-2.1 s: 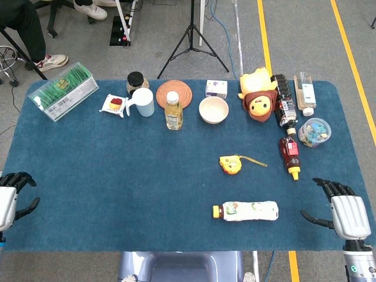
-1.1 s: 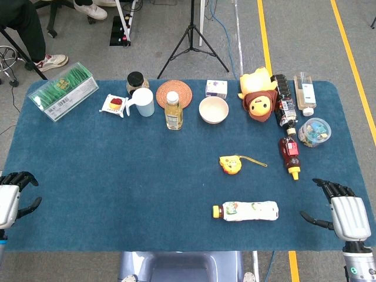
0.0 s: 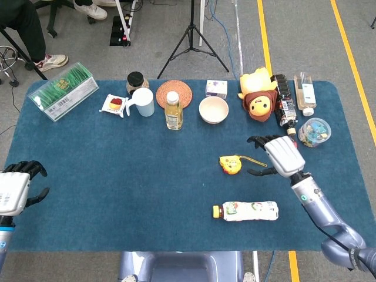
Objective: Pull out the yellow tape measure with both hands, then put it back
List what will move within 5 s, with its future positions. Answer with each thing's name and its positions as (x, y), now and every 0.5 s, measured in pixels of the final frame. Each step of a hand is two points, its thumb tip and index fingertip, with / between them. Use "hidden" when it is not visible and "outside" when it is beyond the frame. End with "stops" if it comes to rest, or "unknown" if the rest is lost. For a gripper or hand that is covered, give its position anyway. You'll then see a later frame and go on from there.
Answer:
yellow tape measure: (231, 164) (231, 164) (231, 164) (231, 164) (231, 164) (231, 165) (232, 165) (233, 167) (232, 170) (231, 175) (231, 175)
left hand: (48, 189)/(46, 175) (51, 179)/(48, 166) (51, 175)/(48, 162) (49, 176)/(46, 163) (48, 176)/(45, 163) (47, 178)/(44, 165) (47, 179)/(45, 166) (62, 179)/(60, 166) (97, 181)/(98, 168) (138, 183)/(142, 171) (165, 180)/(170, 169)
right hand: (248, 171)/(247, 140) (234, 166)/(231, 140) (230, 172)/(227, 147) (231, 173)/(228, 148) (230, 175)/(227, 151) (229, 176)/(227, 153) (230, 176)/(228, 155) (232, 178)/(229, 156) (231, 182)/(228, 160) (229, 186)/(227, 163) (229, 187)/(227, 164)

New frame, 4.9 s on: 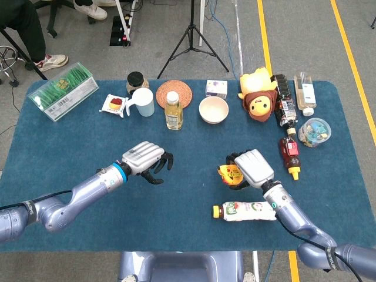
yellow tape measure: (231, 175) (229, 175) (222, 176) (218, 179) (218, 178) (217, 177) (217, 176) stops
left hand: (163, 181)/(169, 169) (174, 179)/(177, 169) (184, 186)/(187, 176) (189, 186)/(191, 179) (188, 180)/(189, 174) (189, 177)/(188, 169) (194, 176)/(190, 166) (193, 177)/(196, 160) (196, 179)/(202, 161) (199, 181)/(204, 164) (200, 179)/(201, 167)
right hand: (230, 187)/(228, 164) (227, 188)/(225, 164) (220, 189)/(218, 165) (216, 192)/(213, 168) (216, 191)/(214, 168) (215, 190)/(213, 166) (215, 189)/(213, 166) stops

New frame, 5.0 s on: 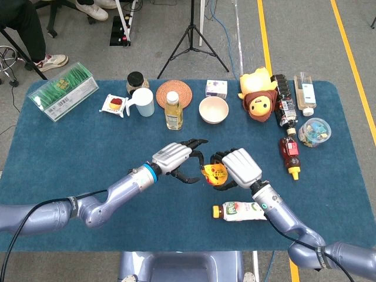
yellow tape measure: (216, 174) (216, 173) (216, 173) (215, 174) (214, 173) (214, 173) (217, 173) (227, 174) (238, 177) (244, 179) (248, 180)
left hand: (200, 179)/(201, 167) (197, 176)/(199, 169) (196, 172)/(199, 168) (197, 170)/(199, 166) (198, 169)/(200, 165) (198, 168)/(199, 164) (196, 168)/(197, 165) (185, 170)/(187, 167) (169, 174)/(170, 171) (149, 180)/(150, 176) (131, 186)/(132, 182)
right hand: (214, 187)/(212, 163) (214, 186)/(213, 163) (214, 186)/(213, 162) (213, 187)/(212, 163) (212, 186)/(211, 162) (212, 186)/(211, 162) (215, 186)/(214, 162) (225, 187)/(224, 163) (236, 189)/(235, 166) (243, 192)/(241, 169) (247, 192)/(244, 169)

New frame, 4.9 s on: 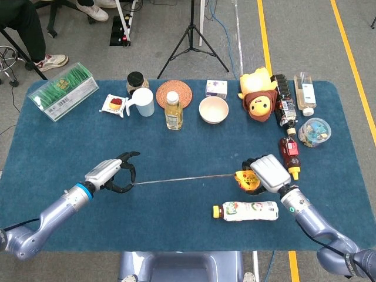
yellow tape measure: (248, 180) (248, 180) (246, 180) (239, 180) (236, 179) (236, 178) (238, 174) stops
left hand: (132, 186)/(133, 182) (127, 186)/(129, 182) (132, 185)/(133, 182) (159, 184)/(160, 180) (177, 185)/(186, 167) (166, 184)/(179, 156) (148, 182)/(160, 153) (137, 183)/(148, 152) (121, 180)/(126, 162) (84, 180)/(83, 171) (57, 195)/(53, 188)
right hand: (247, 192)/(244, 169) (247, 192)/(244, 170) (245, 193)/(242, 170) (237, 192)/(234, 169) (234, 192)/(231, 168) (234, 190)/(231, 167) (236, 185)/(233, 163) (239, 182)/(233, 154) (245, 174)/(245, 153) (264, 173)/(272, 162) (291, 188)/(302, 177)

